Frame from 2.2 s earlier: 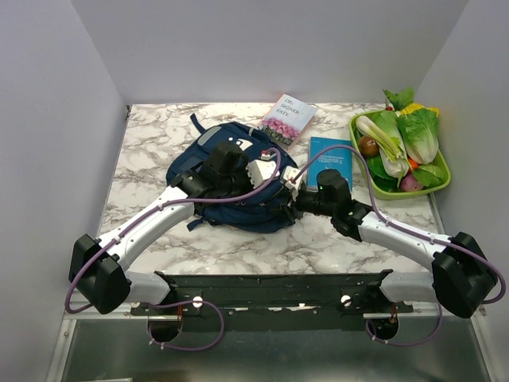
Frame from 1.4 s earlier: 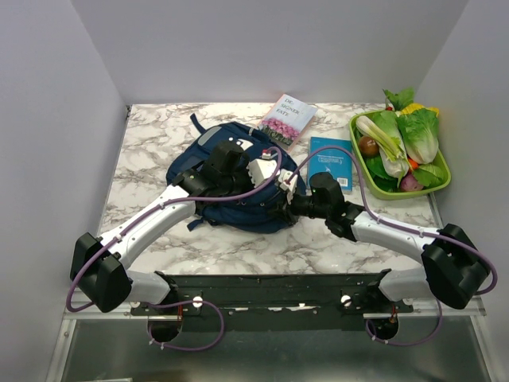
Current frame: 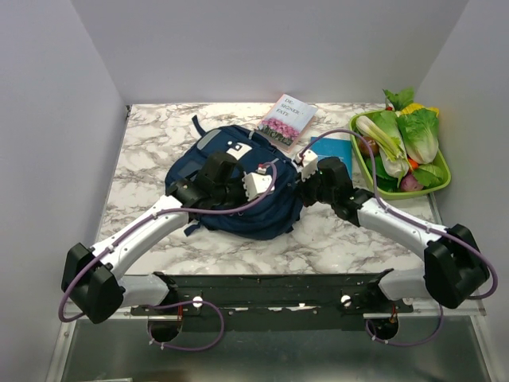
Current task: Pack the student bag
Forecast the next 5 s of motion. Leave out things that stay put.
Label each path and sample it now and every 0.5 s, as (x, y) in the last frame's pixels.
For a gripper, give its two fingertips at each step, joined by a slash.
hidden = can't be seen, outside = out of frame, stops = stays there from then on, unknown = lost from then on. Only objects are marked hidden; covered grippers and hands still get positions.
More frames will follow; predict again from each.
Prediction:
navy blue backpack: (234, 182) (232, 187) (231, 189) (231, 189) (231, 189) (231, 188) (230, 193) (231, 205) (224, 206) (220, 204) (220, 203)
left gripper: (248, 204)/(251, 201) (244, 211)/(247, 208) (246, 217)/(260, 204) (260, 208)/(280, 191) (269, 198)/(287, 183) (272, 192)/(284, 183) (268, 196)/(273, 192) (252, 216)/(256, 213) (234, 218)/(237, 215) (229, 208)/(231, 205) (230, 202)/(232, 199)
right gripper: (294, 189)/(296, 192) (293, 177)/(294, 180) (292, 177)/(294, 181) (293, 179)/(294, 182) (293, 179)/(294, 182) (293, 180)/(294, 183) (292, 181)/(293, 184) (285, 183)/(287, 187) (283, 190)/(293, 198) (280, 204)/(295, 215) (276, 214)/(290, 226)

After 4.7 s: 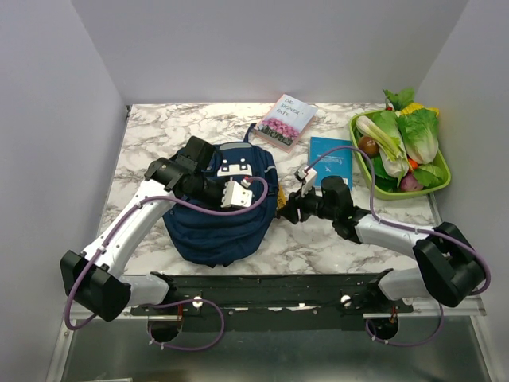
navy blue backpack: (220, 203) (220, 203) (221, 202) (224, 198) (227, 193) (229, 189) (233, 184) (231, 176) (221, 170) (223, 168) (220, 163)
yellow Treehouse paperback: (266, 195) (266, 195) (266, 195) (266, 195) (267, 194) (269, 192) (271, 193) hidden hidden (278, 185) (280, 187)
left gripper: (230, 203)/(232, 200) (230, 202)/(232, 198) (231, 198)/(233, 195) (234, 193)/(237, 190) (242, 189)/(245, 186) (251, 182)/(254, 179) (256, 168)/(259, 166) (254, 157)/(257, 154) (254, 154)/(257, 152) (253, 149)/(256, 146) (252, 148)/(255, 146)
right gripper: (278, 211)/(293, 223) (275, 216)/(288, 228) (276, 211)/(280, 216) (271, 221)/(274, 225) (263, 229)/(267, 233) (254, 232)/(258, 236) (246, 225)/(249, 229) (266, 185)/(270, 189) (270, 184)/(273, 188) (247, 196)/(251, 199) (224, 197)/(228, 200)

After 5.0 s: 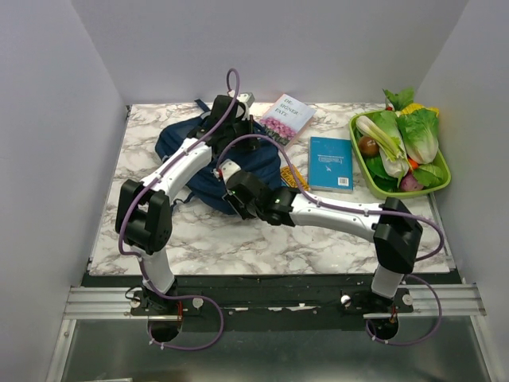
navy blue backpack: (220, 163) (220, 161) (212, 165) (206, 167) (200, 169) stops
yellow Treehouse paperback: (280, 187) (280, 187) (278, 189) (277, 189) (277, 189) (274, 185) (275, 186) (281, 189) (284, 203) stops
left gripper: (252, 148)/(255, 146) (246, 143)/(249, 141) (229, 139)/(231, 136) (219, 144)/(221, 141) (211, 149)/(213, 146) stops
right gripper: (224, 197)/(228, 200) (214, 199)/(219, 202) (252, 178)/(254, 194) (271, 176)/(267, 197) (286, 172)/(277, 197) (283, 186)/(280, 191) (288, 188)/(287, 191) (291, 175)/(291, 179) (281, 156)/(282, 159) (291, 173)/(286, 194) (297, 180)/(292, 205)

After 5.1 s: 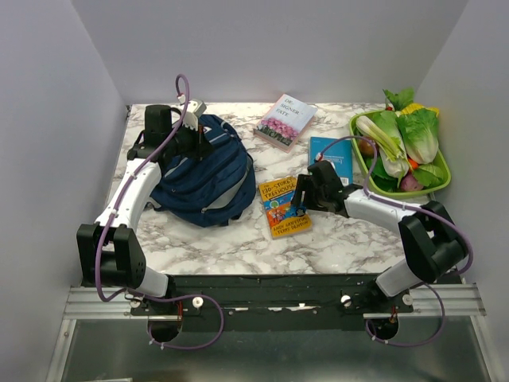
navy blue backpack: (199, 171) (198, 171) (197, 172) (194, 171) (192, 171) (190, 170) (192, 170) (193, 170) (199, 171) (208, 172) (220, 171)
yellow Treehouse paperback: (285, 206) (281, 206) (271, 207) (263, 205) (255, 204) (252, 206) (261, 199) (260, 190) (254, 188) (244, 188) (236, 180)
left gripper: (212, 151)/(214, 148) (213, 153)/(215, 150) (214, 158)/(216, 154) (213, 158)/(215, 155) (212, 158)/(215, 155) (212, 158)/(214, 155) (212, 158)/(215, 155) (213, 157)/(215, 153) (217, 153)/(219, 149) (222, 149)/(224, 146) (227, 144)/(229, 141)
right gripper: (298, 180)/(293, 205) (292, 183)/(288, 207) (285, 187)/(281, 208) (278, 184)/(272, 204) (270, 182)/(263, 200) (271, 196)/(267, 206) (273, 189)/(273, 194) (272, 180)/(273, 183) (266, 177)/(267, 180) (259, 173)/(260, 176) (255, 163)/(256, 166)

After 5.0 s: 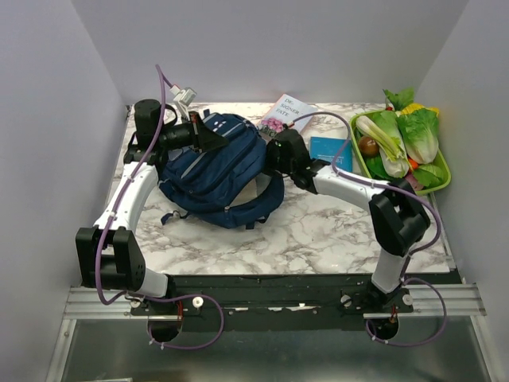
navy blue backpack: (220, 171) (219, 175) (213, 179) (208, 183) stops
left gripper: (227, 144)/(229, 141) (224, 145)/(227, 141) (216, 144)/(227, 135) (208, 143)/(227, 128) (284, 135)/(301, 127) (314, 141)/(330, 132) (315, 149)/(331, 142) (309, 157)/(323, 152) (306, 160)/(319, 157) (303, 159)/(315, 156) (297, 158)/(310, 157)
right gripper: (255, 163)/(256, 166) (259, 163)/(261, 167) (289, 161)/(299, 168) (319, 158)/(337, 169) (326, 180)/(345, 191) (334, 174)/(349, 189) (336, 174)/(351, 188) (330, 165)/(346, 180) (328, 160)/(347, 175) stops

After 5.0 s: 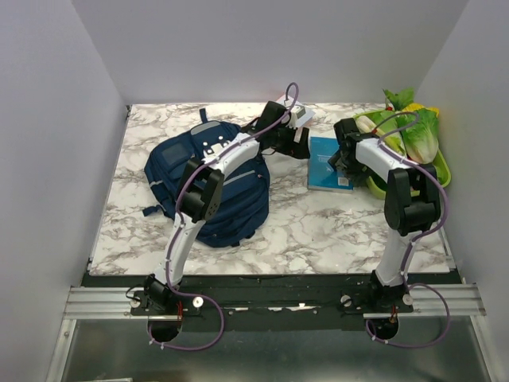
navy blue backpack: (208, 183) (208, 183) (208, 183) (208, 183) (208, 183) (205, 186) (199, 190) stops
blue book: (330, 164) (323, 165) (321, 167) (321, 167) (319, 166) (309, 175) (293, 191) (293, 191) (293, 191) (293, 189) (287, 189)
left gripper: (297, 158)/(310, 157) (282, 150)/(295, 149) (299, 149)/(313, 147) (300, 157)/(313, 157) (297, 165)/(311, 166) (284, 180)/(297, 182) (264, 199)/(278, 204) (267, 193)/(280, 197) (270, 188)/(279, 190) (270, 183)/(275, 185) (269, 177)/(274, 178)
right gripper: (328, 162)/(349, 177) (311, 169)/(335, 188) (324, 173)/(344, 192) (322, 168)/(341, 186) (321, 168)/(337, 184) (312, 180)/(329, 194) (297, 197)/(318, 213) (300, 189)/(319, 202) (301, 182)/(321, 193) (302, 183)/(321, 195) (296, 191)/(308, 201)

